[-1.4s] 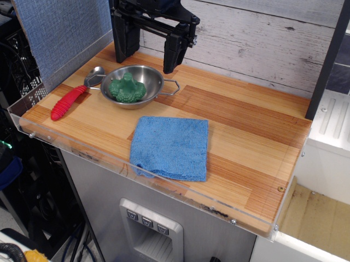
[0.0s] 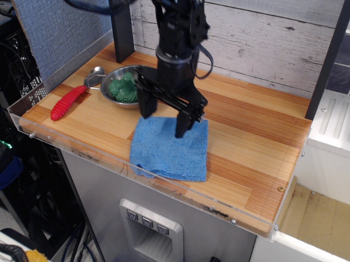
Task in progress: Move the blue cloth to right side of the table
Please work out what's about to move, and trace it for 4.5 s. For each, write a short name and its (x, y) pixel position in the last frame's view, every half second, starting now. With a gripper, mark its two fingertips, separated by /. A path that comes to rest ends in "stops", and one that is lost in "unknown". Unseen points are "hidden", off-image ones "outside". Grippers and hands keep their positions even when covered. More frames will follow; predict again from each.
blue cloth: (170, 148) (170, 148) (169, 149) (181, 140) (194, 132) (214, 120) (244, 105) (250, 106) stops
black robot gripper: (145, 118)/(179, 138) (160, 131)/(192, 148) (160, 142)/(190, 160) (174, 133)/(202, 151) (188, 123)/(213, 142) (208, 111)/(233, 129) (239, 86)/(266, 103) (242, 73)/(270, 90) (240, 43)/(273, 56) (211, 23)/(249, 37)

